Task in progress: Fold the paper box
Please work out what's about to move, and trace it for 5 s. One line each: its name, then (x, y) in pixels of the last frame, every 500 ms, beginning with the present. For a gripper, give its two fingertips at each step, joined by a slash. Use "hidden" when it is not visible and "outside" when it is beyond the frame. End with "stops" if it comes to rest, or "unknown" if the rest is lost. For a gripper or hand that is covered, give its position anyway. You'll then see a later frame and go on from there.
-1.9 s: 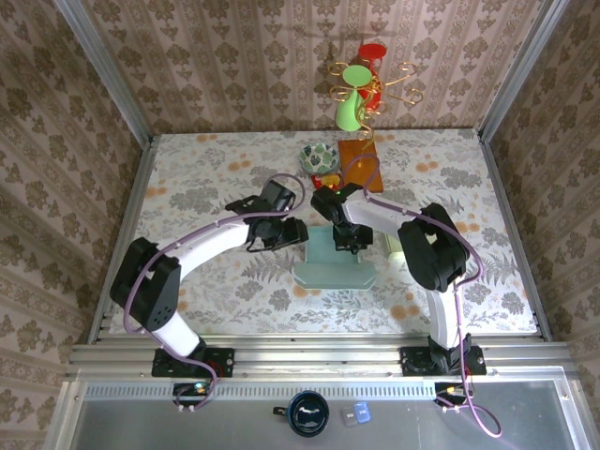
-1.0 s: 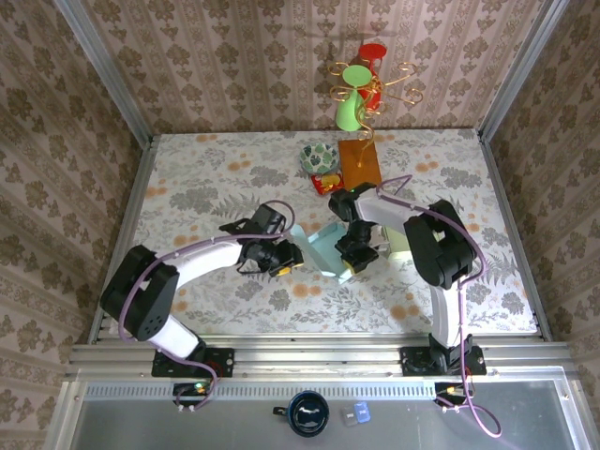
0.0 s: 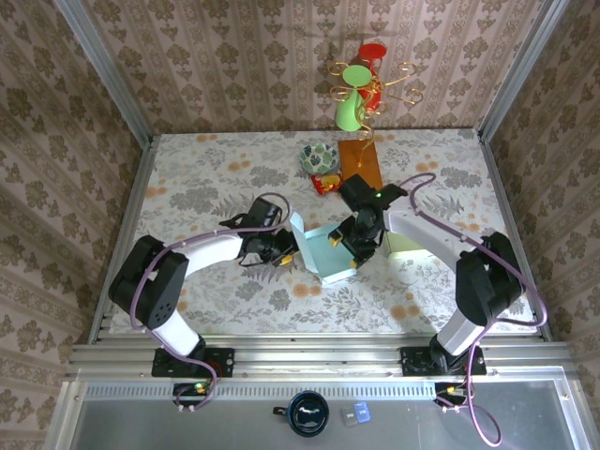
robot's left gripper: (292, 256)/(301, 250) (296, 245)/(305, 239) (296, 246)/(305, 240) (297, 248)/(306, 241) (297, 246)/(307, 240) (274, 238)/(286, 233) (260, 244)/(272, 240) (264, 246)/(277, 245) (274, 247)/(288, 248) (291, 249)/(306, 260) (290, 251)/(306, 265)
robot's right gripper: (336, 246)/(350, 262) (304, 213)/(321, 217) (308, 226)/(325, 227) (318, 222)/(335, 223) (311, 226)/(318, 227) (328, 221)/(328, 221) (346, 220)/(347, 221) (343, 212)/(345, 220) (354, 181)/(366, 195) (365, 217)/(382, 213) (373, 238)/(393, 225)

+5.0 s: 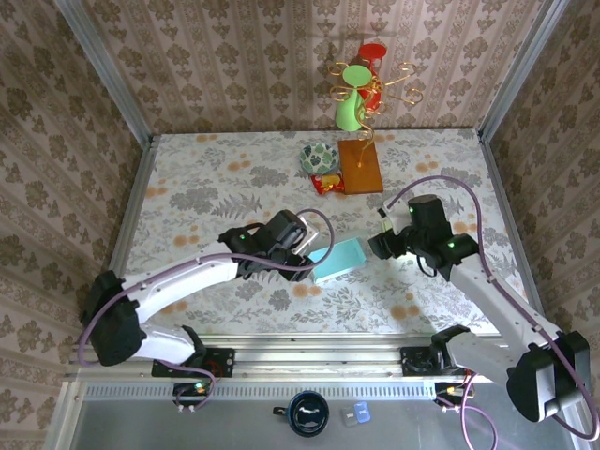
light blue paper box: (335, 257) (335, 252) (334, 246) (330, 240) (325, 234) (323, 228) (322, 220) (320, 218) (318, 217) (318, 224) (322, 233)
robot's left gripper: (290, 251)/(306, 265) (289, 244)/(303, 254) (292, 243)/(296, 246) (294, 238)/(295, 239) (291, 229)/(292, 229) (295, 214)/(296, 214) (298, 212)/(298, 212) (299, 211)/(299, 211) (297, 213)/(297, 213) (295, 218)/(295, 218) (297, 226)/(297, 226)
robot's right gripper: (373, 238)/(393, 225) (366, 236)/(383, 223) (357, 226)/(372, 214) (356, 218)/(363, 213) (353, 216)/(354, 215) (351, 208)/(351, 208) (349, 206)/(350, 206) (347, 208)/(348, 208) (344, 206)/(345, 206) (330, 220)/(343, 221) (318, 237)/(343, 244)

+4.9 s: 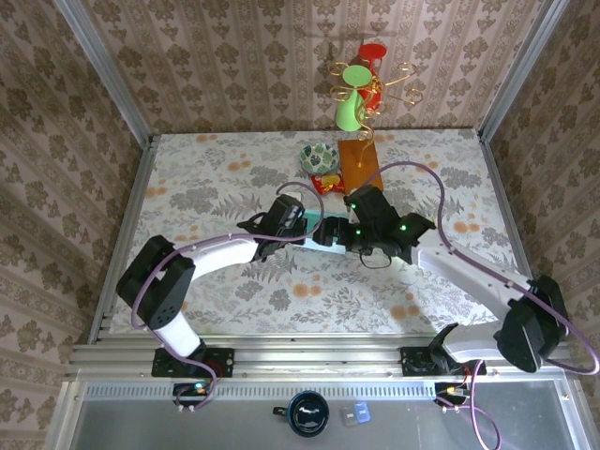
robot's left gripper: (297, 225)/(298, 225) (297, 228)/(298, 228) (297, 230)/(298, 230) (293, 241)/(299, 242) (288, 253)/(301, 256) (284, 231)/(305, 235) (269, 222)/(287, 214) (277, 229)/(292, 222) (277, 239)/(291, 232) (282, 241)/(295, 235) (284, 241)/(295, 236)
robot's right gripper: (317, 236)/(342, 242) (350, 204)/(366, 224) (351, 213)/(361, 231) (348, 219)/(358, 236) (344, 223)/(356, 240) (346, 215)/(361, 231) (337, 207)/(355, 219) (334, 217)/(353, 225) (335, 225)/(353, 232) (335, 232)/(353, 238) (335, 235)/(351, 240)

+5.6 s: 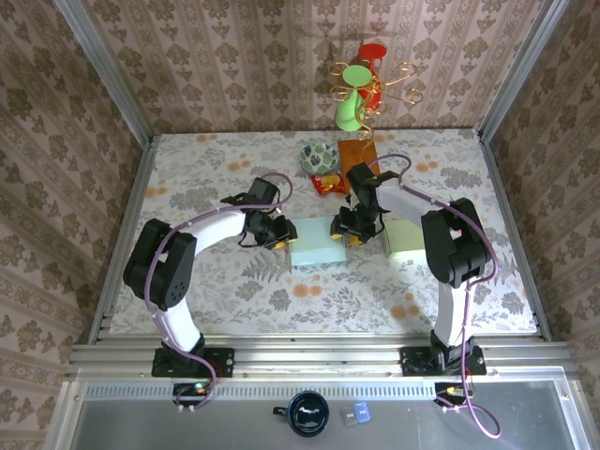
light blue paper box: (318, 241) (318, 241) (318, 241) (318, 241) (317, 240) (313, 235) (308, 228) (312, 237) (317, 242) (322, 243) (328, 244)
robot's left gripper: (285, 242)/(294, 239) (288, 242)/(295, 239) (289, 241)/(294, 239) (290, 241)/(292, 240) (286, 241)/(289, 240) (285, 240)/(288, 239) (283, 229)/(292, 230) (299, 239)/(308, 259) (294, 245)/(300, 267) (300, 245)/(305, 264) (306, 246)/(310, 259)
robot's right gripper: (335, 237)/(349, 242) (335, 238)/(345, 242) (334, 237)/(352, 244) (330, 228)/(347, 237) (329, 231)/(345, 241) (322, 227)/(332, 236) (320, 220)/(327, 229) (329, 231)/(335, 243) (331, 239)/(336, 252) (333, 241)/(340, 257) (335, 230)/(343, 253)

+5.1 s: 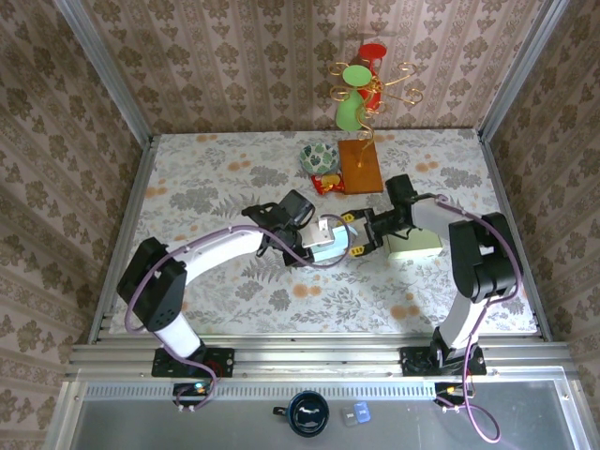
light blue paper box: (329, 245) (318, 246) (308, 248) (308, 249) (310, 250) stops
robot's left gripper: (306, 246)/(309, 258) (294, 249)/(300, 258) (290, 250)/(298, 260) (290, 251)/(299, 263) (292, 251)/(300, 262) (290, 251)/(295, 262) (289, 256)/(293, 267) (289, 255)/(293, 267) stops
robot's right gripper: (338, 226)/(346, 249) (349, 218)/(358, 235) (325, 233)/(336, 247) (325, 235)/(333, 245) (326, 236)/(336, 245) (349, 209)/(360, 211) (336, 234)/(347, 230) (333, 237)/(343, 233) (332, 234)/(339, 232) stops

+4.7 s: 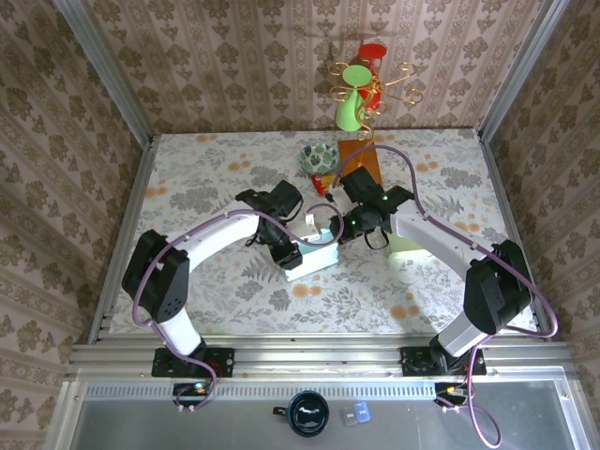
robot's left gripper: (291, 252)/(296, 263) (291, 251)/(296, 262) (291, 247)/(298, 260) (288, 239)/(299, 254) (291, 243)/(300, 256) (286, 235)/(299, 247) (275, 229)/(290, 238) (264, 242)/(275, 247) (268, 247)/(273, 249) (270, 245)/(271, 245) (272, 243)/(272, 243)

